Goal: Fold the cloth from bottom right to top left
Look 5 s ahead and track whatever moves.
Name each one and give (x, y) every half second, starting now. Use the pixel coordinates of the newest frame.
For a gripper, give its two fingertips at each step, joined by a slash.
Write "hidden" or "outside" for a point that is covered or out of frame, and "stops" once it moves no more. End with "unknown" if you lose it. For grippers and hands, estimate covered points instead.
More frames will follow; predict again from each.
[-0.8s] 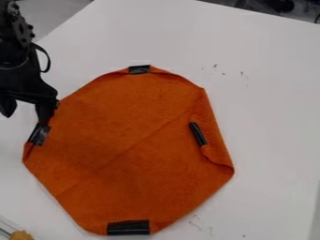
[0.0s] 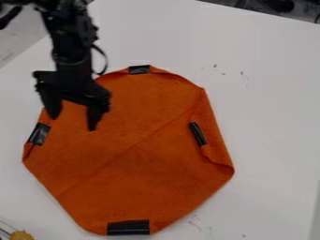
orange cloth with black tape: (127, 150) (127, 150) (127, 150) (127, 150) (127, 150) (127, 151) (127, 151) (127, 151) (119, 151) (110, 152) (103, 151)
black robot gripper: (54, 119)/(91, 130) (130, 116)/(170, 126) (167, 123)/(205, 131) (184, 126)/(213, 133) (193, 130)/(208, 134) (193, 136)/(207, 138) (176, 134)/(210, 140) (188, 137)/(206, 141) (171, 126)/(183, 128) (147, 111)/(156, 113) (115, 111)/(122, 112)

